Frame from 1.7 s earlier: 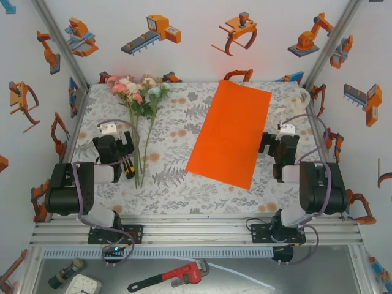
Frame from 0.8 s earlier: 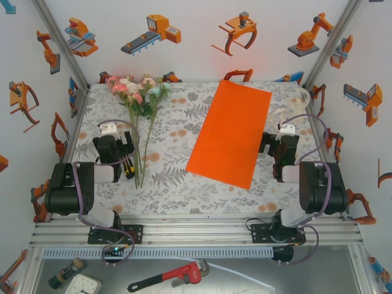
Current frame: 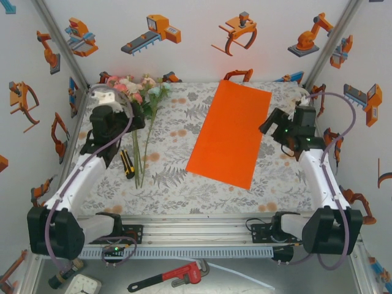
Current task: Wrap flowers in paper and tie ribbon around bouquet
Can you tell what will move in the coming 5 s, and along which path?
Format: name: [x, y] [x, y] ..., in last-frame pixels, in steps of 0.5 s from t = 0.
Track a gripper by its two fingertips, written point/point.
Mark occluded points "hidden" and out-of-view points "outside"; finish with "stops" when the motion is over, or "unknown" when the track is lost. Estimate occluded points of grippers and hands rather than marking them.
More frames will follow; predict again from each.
robot's left gripper: [115, 110]/[137, 106] [173, 133]/[191, 133] [186, 140]/[200, 140] [188, 139]/[202, 140] [193, 140]/[204, 141] [194, 140]/[205, 140] [189, 133]/[201, 146] [201, 156]/[201, 173] [205, 159]/[205, 169] [205, 163]/[205, 167] [206, 161]/[206, 164]
robot's right gripper: [269, 120]/[285, 132] [253, 161]/[265, 174] [247, 163]/[257, 173] [251, 159]/[262, 171] [249, 156]/[259, 166] [249, 155]/[256, 163] [253, 145]/[264, 155] [253, 147]/[265, 157] [254, 149]/[265, 159] [254, 151]/[266, 161] [242, 160]/[252, 172]

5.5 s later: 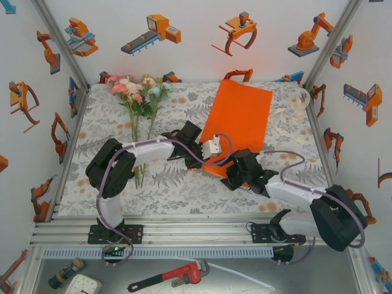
orange wrapping paper: [233, 133] [234, 132] [235, 132] [237, 134] [237, 134] [230, 134] [212, 130] [201, 128] [202, 132] [205, 136] [217, 148]
robot's left gripper: [207, 161]/[207, 164] [207, 161]/[207, 163] [204, 155]/[207, 169] [212, 145]/[218, 159] [218, 143]/[218, 143] [192, 137]/[192, 137] [162, 139]/[162, 139] [144, 145]/[150, 142] [146, 130]/[158, 126] [167, 138]/[178, 138] [172, 139]/[182, 139]
robot's right gripper: [226, 160]/[231, 175] [230, 159]/[232, 166] [232, 157]/[232, 157] [230, 151]/[230, 151] [234, 139]/[240, 147] [253, 154]/[255, 156] [254, 161]/[254, 162] [256, 172]/[261, 177] [253, 127]/[254, 128] [258, 137]/[258, 137] [270, 158]/[270, 158]

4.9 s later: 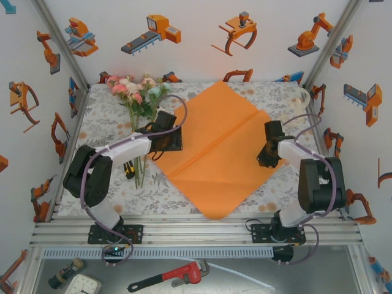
orange wrapping paper: [216, 149] [219, 147] [221, 143] stops
white flower stem: [133, 114] [133, 114] [133, 114] [133, 114] [133, 114] [133, 114] [138, 111] [162, 94] [186, 77] [199, 83] [209, 96]
pink flower stem: [130, 118] [130, 118] [130, 118] [130, 118] [130, 118] [131, 118] [136, 114] [161, 98] [186, 82] [199, 89] [209, 102]
robot's left gripper: [168, 137]/[179, 137] [178, 136]/[186, 135] [173, 127]/[182, 125] [178, 125]/[188, 123] [149, 107]/[163, 105] [126, 118]/[133, 117] [128, 113]/[130, 113] [127, 99]/[127, 99] [171, 73]/[171, 73] [215, 92]/[215, 92] [217, 100]/[219, 99]
robot's right gripper: [269, 158]/[269, 158] [269, 145]/[269, 145] [267, 132]/[268, 133] [273, 138]/[274, 139] [264, 109]/[271, 114] [239, 130]/[247, 134] [239, 130]/[247, 134] [239, 129]/[247, 134] [247, 131]/[256, 136] [256, 138]/[265, 144] [256, 142]/[265, 148]

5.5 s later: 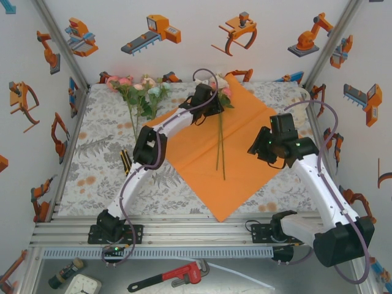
peach flower stem: [141, 114] [141, 114] [141, 114] [139, 113] [136, 103] [174, 93] [227, 90] [233, 107] [234, 115] stops
robot's left gripper: [214, 103]/[221, 101] [184, 80]/[194, 78] [126, 106]/[135, 104] [132, 118]/[138, 117] [132, 111]/[133, 111] [162, 82]/[162, 82] [230, 98]/[231, 98] [226, 108]/[227, 108] [218, 101]/[224, 100] [155, 77]/[161, 76] [146, 103]/[153, 102]
robot's right gripper: [256, 143]/[265, 148] [257, 143]/[265, 148] [252, 141]/[260, 147] [251, 143]/[259, 149] [248, 140]/[255, 146] [232, 128]/[239, 132] [247, 134]/[255, 138] [247, 138]/[256, 142] stops

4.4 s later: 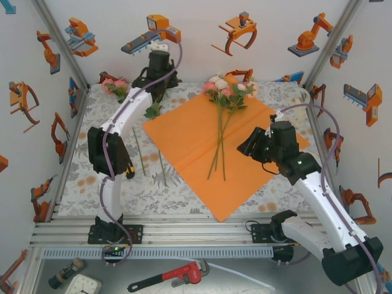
pale blue flower stem: [157, 116] [157, 116] [158, 115] [153, 99] [147, 84] [189, 90] [224, 103] [225, 104] [227, 111] stops
robot's left gripper: [167, 71]/[174, 70] [145, 103]/[153, 102] [151, 105]/[158, 104] [151, 102]/[153, 102] [125, 77]/[127, 77] [201, 76]/[203, 75] [219, 90]/[221, 90] [216, 86]/[222, 85] [168, 73]/[176, 71] [119, 106]/[128, 103] [119, 104]/[127, 102]
robot's right gripper: [246, 139]/[254, 144] [245, 139]/[253, 143] [245, 140]/[253, 144] [245, 140]/[253, 145] [246, 140]/[254, 145] [245, 140]/[253, 145] [246, 142]/[254, 147] [247, 143]/[255, 148] [247, 143]/[255, 148] [216, 136]/[224, 139] [196, 126]/[205, 127]

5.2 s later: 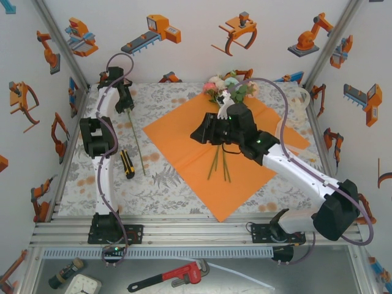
orange wrapping paper: [224, 144] [224, 144] [224, 144] [224, 144] [224, 144] [224, 144] [223, 145] [221, 146] [219, 147] [213, 145] [207, 144]
white flower stem: [219, 108] [219, 108] [219, 108] [219, 108] [219, 108] [219, 108] [219, 109] [218, 110] [216, 111] [209, 112] [202, 113]
pink flower stem: [220, 115] [220, 115] [220, 115] [220, 115] [220, 115] [220, 115] [219, 115] [218, 116] [216, 117] [209, 118] [202, 118]
peach flower stem: [234, 115] [234, 115] [234, 115] [234, 115] [234, 115] [234, 115] [233, 116] [232, 116] [230, 117] [223, 117] [216, 116]
pale blue flower stem: [228, 112] [228, 112] [228, 112] [228, 112] [228, 112] [228, 112] [227, 112] [226, 113] [224, 114] [217, 114] [209, 114]
coral pink flower stem: [126, 110] [125, 109] [132, 107] [168, 104] [203, 101] [217, 100] [215, 101] [214, 102] [213, 103] [205, 104] [198, 104]
robot's left gripper: [121, 103]/[128, 101] [124, 107]/[126, 106] [124, 98]/[124, 98] [180, 70]/[180, 70] [221, 94]/[221, 94] [218, 96]/[220, 95] [209, 90]/[218, 89] [182, 104]/[182, 104] [170, 124]/[170, 124] [153, 130]/[153, 130] [150, 131]/[150, 131]
robot's right gripper: [196, 124]/[205, 126] [201, 121]/[210, 122] [205, 121]/[214, 122] [215, 123]/[224, 125] [231, 130]/[241, 132] [238, 133]/[248, 136] [249, 133]/[259, 138] [265, 139]/[265, 139] [265, 135]/[265, 135] [256, 133]/[256, 133] [249, 125]/[249, 125]

